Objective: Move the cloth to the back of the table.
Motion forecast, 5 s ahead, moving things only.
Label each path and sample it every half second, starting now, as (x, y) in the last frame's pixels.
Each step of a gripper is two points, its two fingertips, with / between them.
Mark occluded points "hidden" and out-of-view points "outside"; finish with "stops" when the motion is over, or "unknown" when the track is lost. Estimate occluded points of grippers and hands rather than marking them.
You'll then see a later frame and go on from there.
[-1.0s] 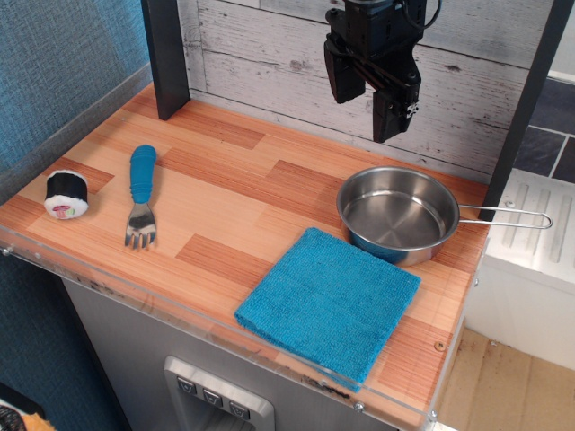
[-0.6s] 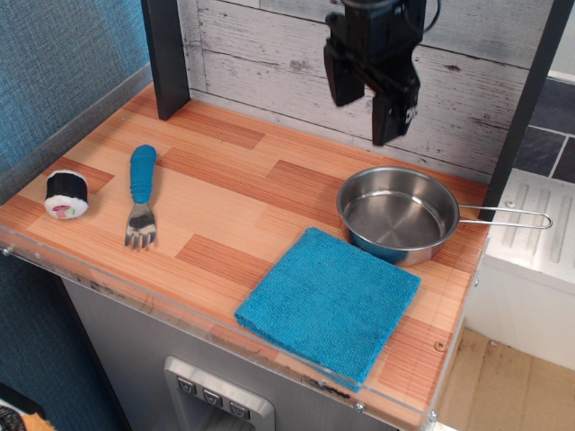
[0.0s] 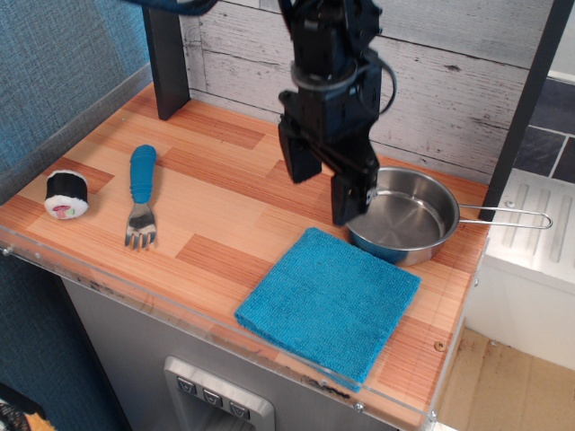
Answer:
blue folded cloth: (330, 304) (330, 304) (330, 304) (328, 302) (326, 301) (292, 260) (262, 216) (254, 175) (252, 161) stops
steel pan with wire handle: (402, 215) (402, 215) (402, 215) (402, 215) (402, 215) (407, 212) (419, 212) (420, 215) stops
black robot gripper: (303, 179)/(344, 221) (314, 231)/(356, 281) (332, 283)/(372, 337) (329, 285)/(369, 337) (326, 286)/(366, 337) (292, 248)/(331, 292) (265, 206)/(303, 242) (256, 166)/(292, 197) (253, 153)/(290, 181) (252, 125)/(290, 153) (251, 97)/(290, 125)

